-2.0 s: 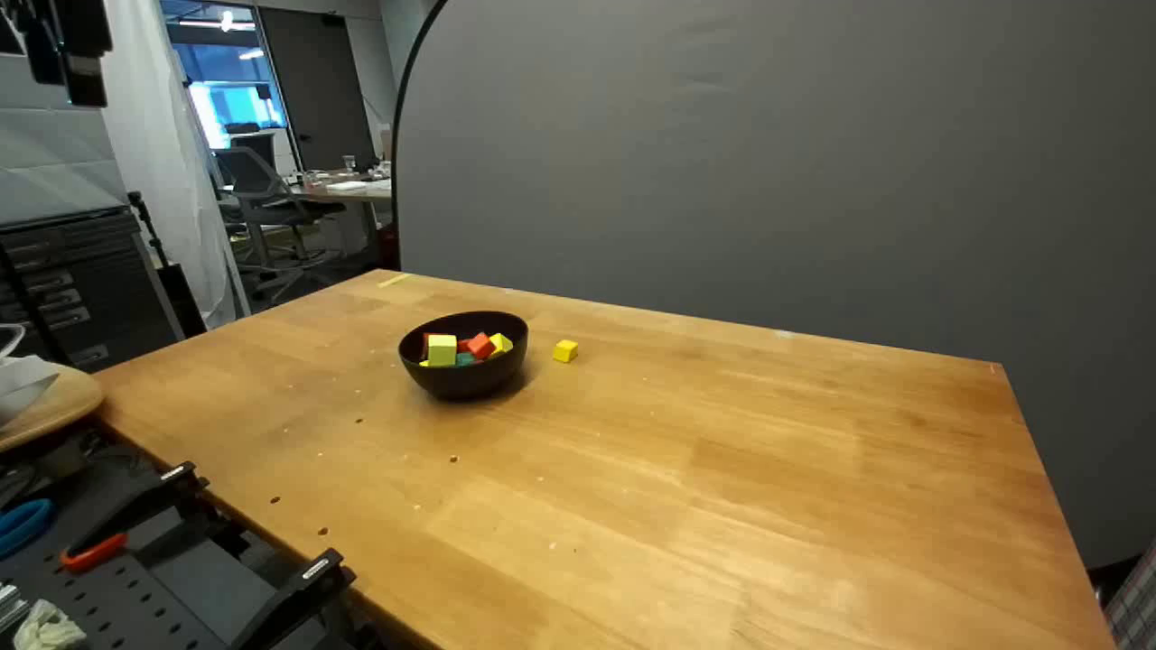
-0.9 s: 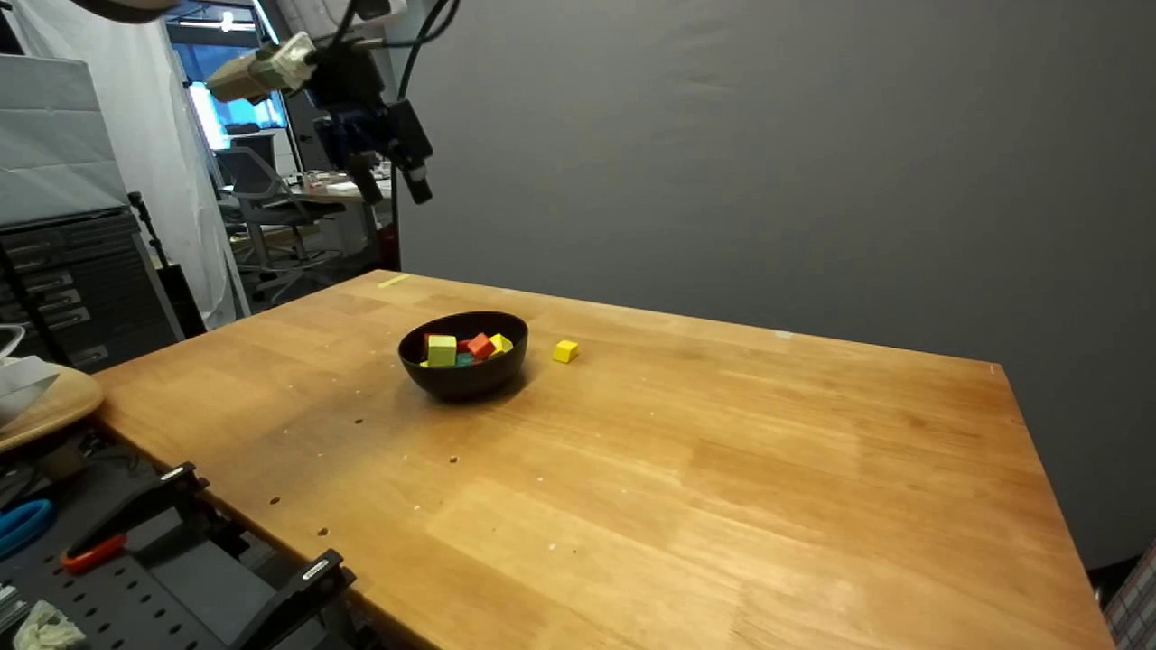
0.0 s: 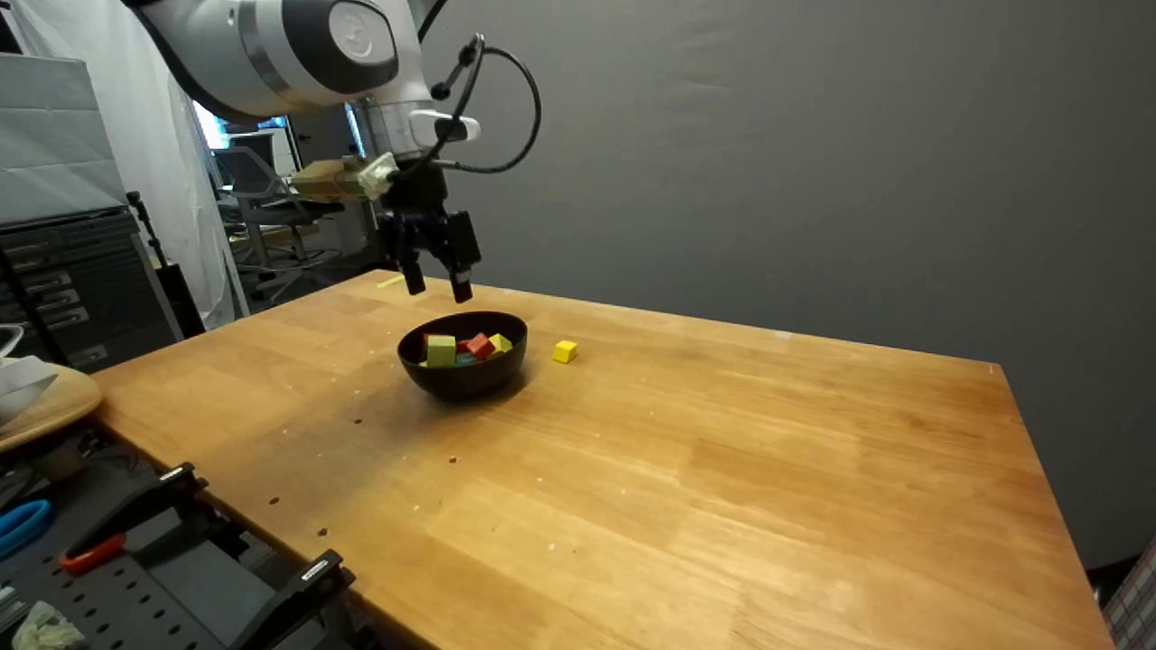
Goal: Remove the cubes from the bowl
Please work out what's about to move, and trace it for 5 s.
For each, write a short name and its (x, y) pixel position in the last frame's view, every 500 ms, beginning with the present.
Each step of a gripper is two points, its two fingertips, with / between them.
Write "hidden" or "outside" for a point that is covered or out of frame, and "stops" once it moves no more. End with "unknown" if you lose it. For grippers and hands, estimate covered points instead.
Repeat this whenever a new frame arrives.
yellow-green cube: (443, 350) (443, 350) (446, 352) (444, 332) (376, 280) (377, 317) (379, 327) stops
gripper: (464, 297)/(420, 291) (473, 338)/(435, 326) (462, 360)/(444, 352) (454, 339)/(441, 331) (384, 273)/(369, 268) (387, 312)/(369, 307) (424, 259)/(388, 251) (466, 264)/(443, 251) (470, 313)/(465, 293) (479, 345)/(475, 325) (482, 357)/(478, 346)

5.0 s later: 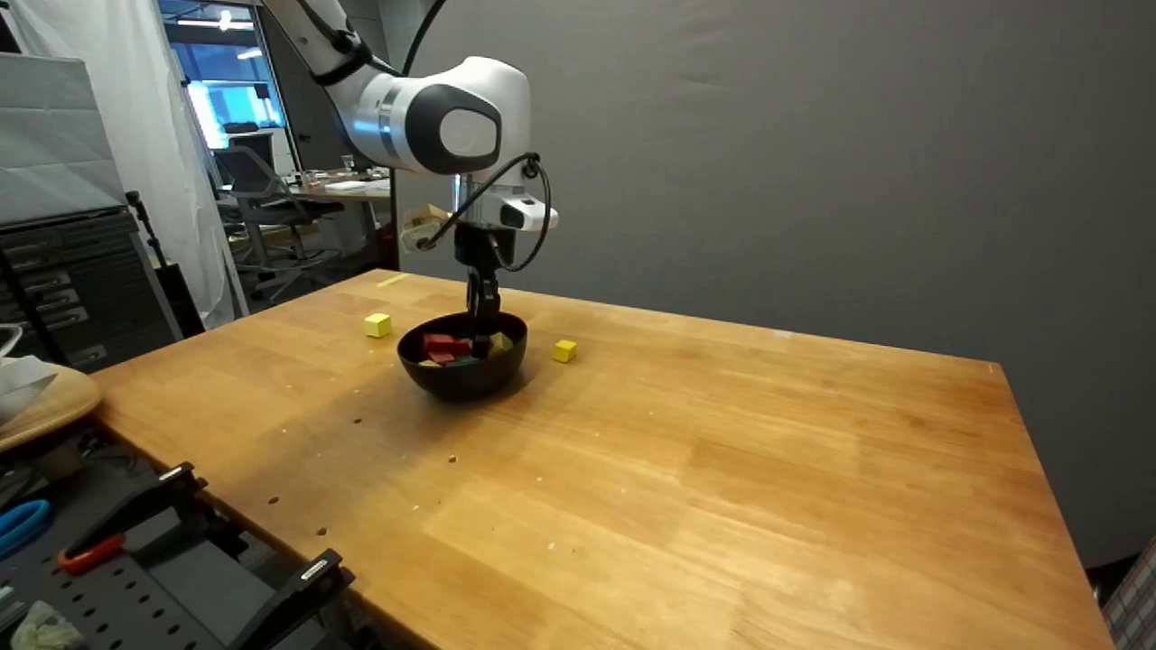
red cube: (480, 347) (467, 272) (423, 262) (442, 290) (459, 314) stops
yellow cube: (499, 345) (499, 345) (499, 345) (499, 345) (499, 345) (499, 345) (499, 345) (499, 345) (496, 324) (491, 292) (487, 259)
gripper: (482, 357)/(478, 346) (470, 277)/(462, 269) (426, 270)/(414, 263) (441, 306)/(425, 298) (466, 252)/(436, 243) (484, 288)/(458, 278) (478, 346)/(465, 331) (493, 364)/(484, 341) (494, 361)/(490, 346) (474, 308)/(464, 299) (473, 252)/(459, 247)

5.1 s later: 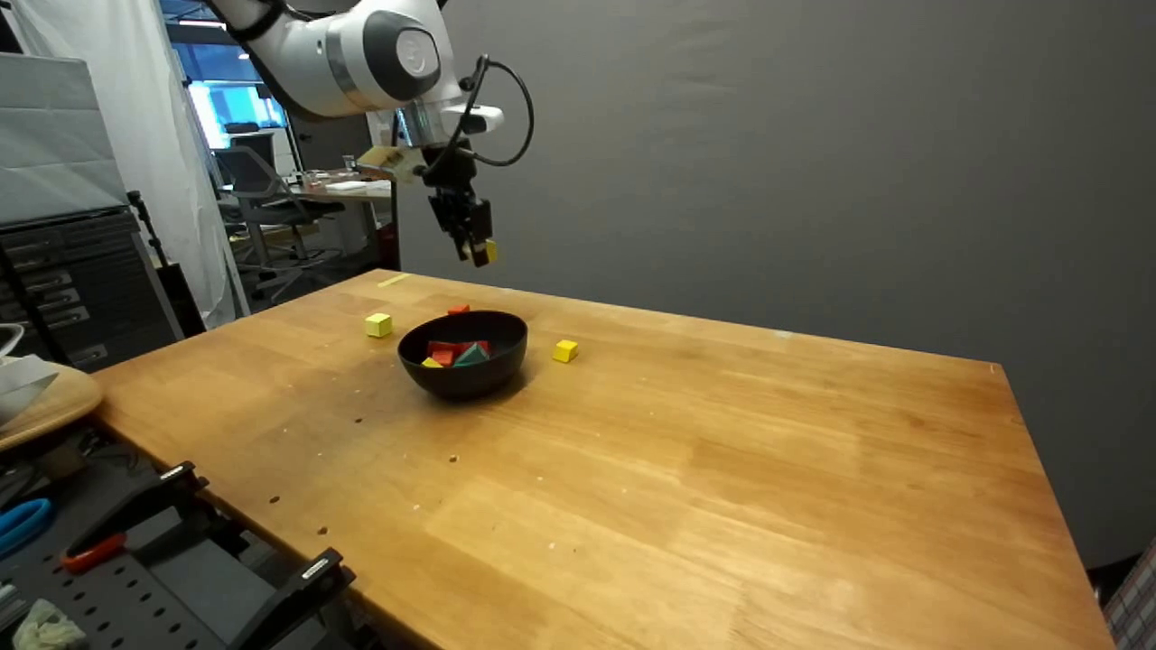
yellow cube: (486, 251) (491, 283) (497, 314) (497, 314) (493, 312) (493, 312) (493, 312) (493, 312) (493, 312) hidden hidden
gripper: (482, 264)/(468, 259) (509, 301)/(494, 296) (516, 295)/(490, 289) (510, 264)/(480, 255) (460, 308)/(449, 291) (443, 353)/(438, 330) (451, 375)/(448, 356) (448, 380)/(444, 359) (451, 369)/(450, 367) (463, 359)/(462, 355) (471, 343)/(466, 331)

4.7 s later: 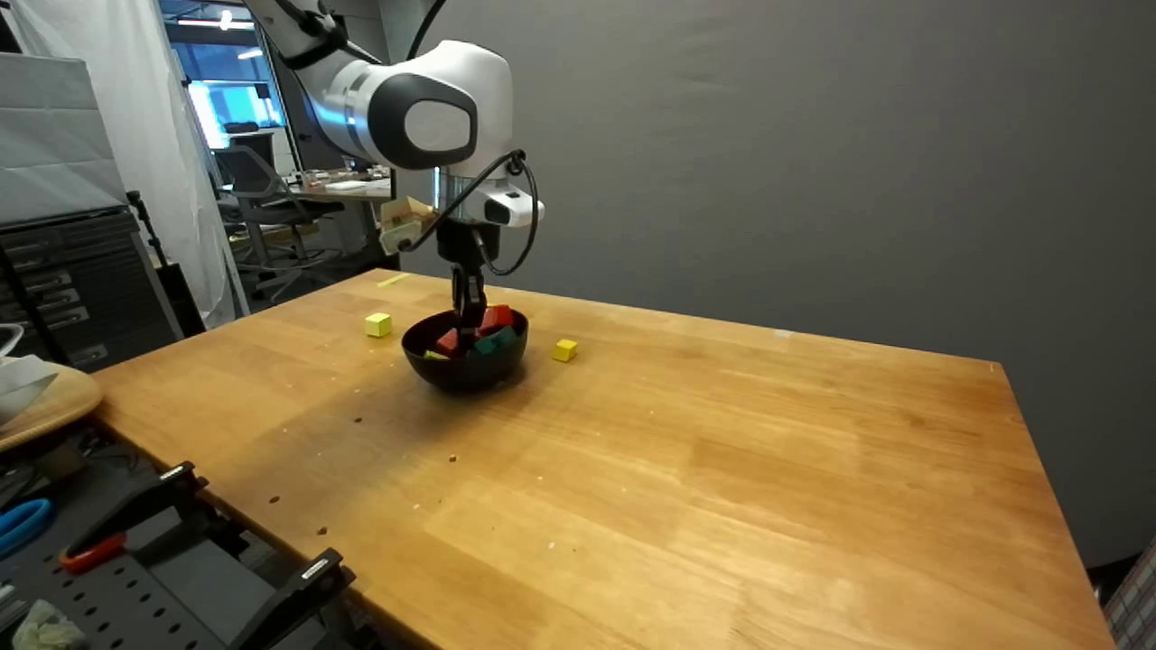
green cube: (484, 347) (478, 351) (471, 356) (471, 356) (471, 356) (471, 354) (471, 351) (471, 348) (474, 338) (484, 312) (494, 287)
gripper: (467, 350)/(466, 346) (476, 347)/(465, 329) (481, 360)/(471, 347) (481, 354)/(477, 350) (485, 358)/(471, 346) (486, 354)/(473, 344) (490, 344)/(478, 333) (478, 345)/(467, 335) (478, 355)/(468, 344) (478, 355)/(471, 345) (495, 295)/(489, 284)

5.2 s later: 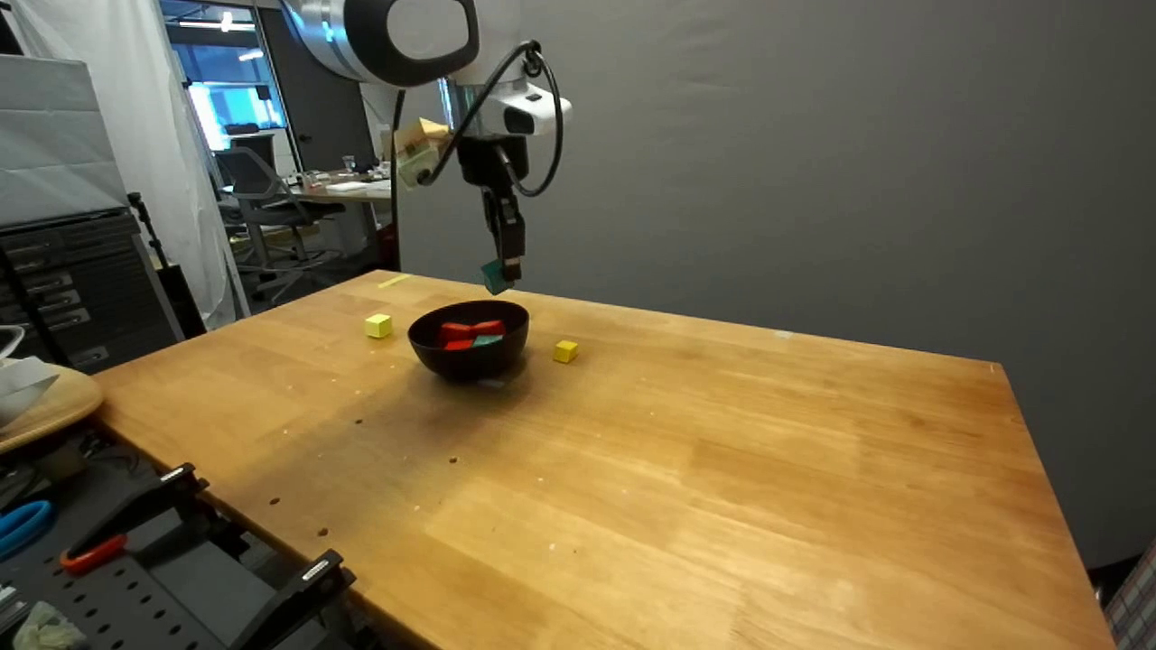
green cube: (499, 276) (521, 354) (509, 421) stops
gripper: (514, 279)/(509, 269) (539, 359)/(539, 347) (528, 409)/(531, 385) (505, 293)/(503, 262) (444, 312)/(440, 287) (458, 342)/(454, 322) (466, 338)/(460, 317) (466, 338)/(462, 322) (467, 329)/(466, 324) (484, 322)/(484, 321) (475, 329)/(477, 313)

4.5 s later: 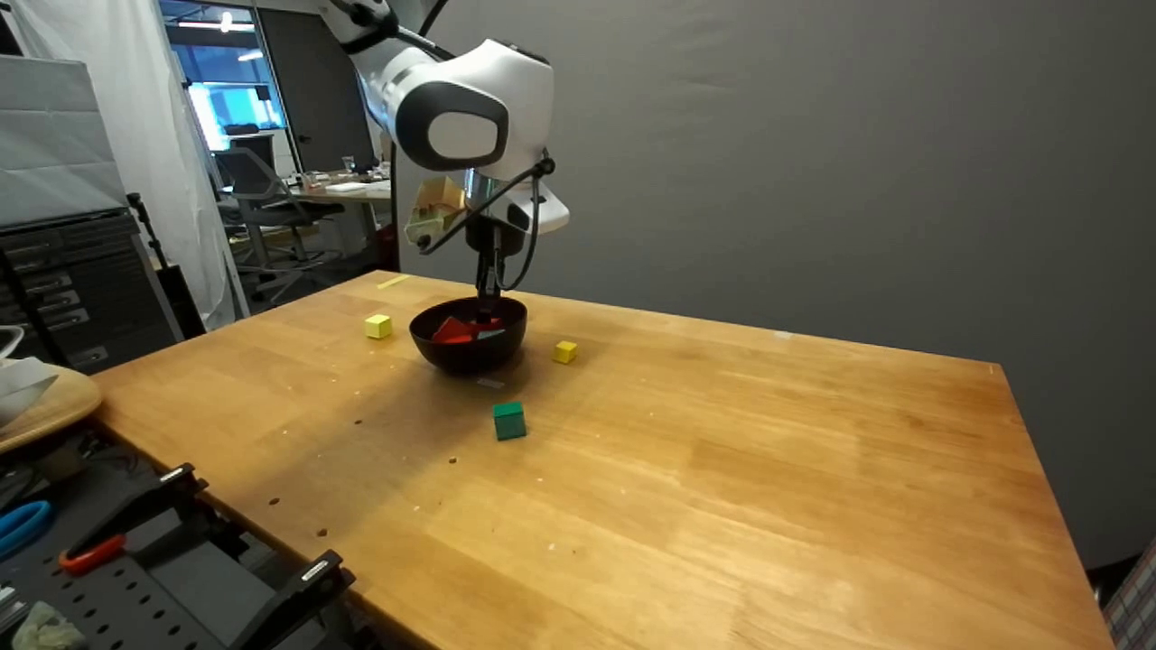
gripper: (483, 323)/(483, 322) (477, 328)/(478, 313) (479, 347)/(473, 325) (494, 339)/(487, 334) (492, 349)/(484, 345) (493, 349)/(485, 345) (505, 344)/(500, 341) (512, 345)/(506, 341) (508, 352)/(494, 341) (495, 367)/(488, 360) (493, 350)/(488, 342)

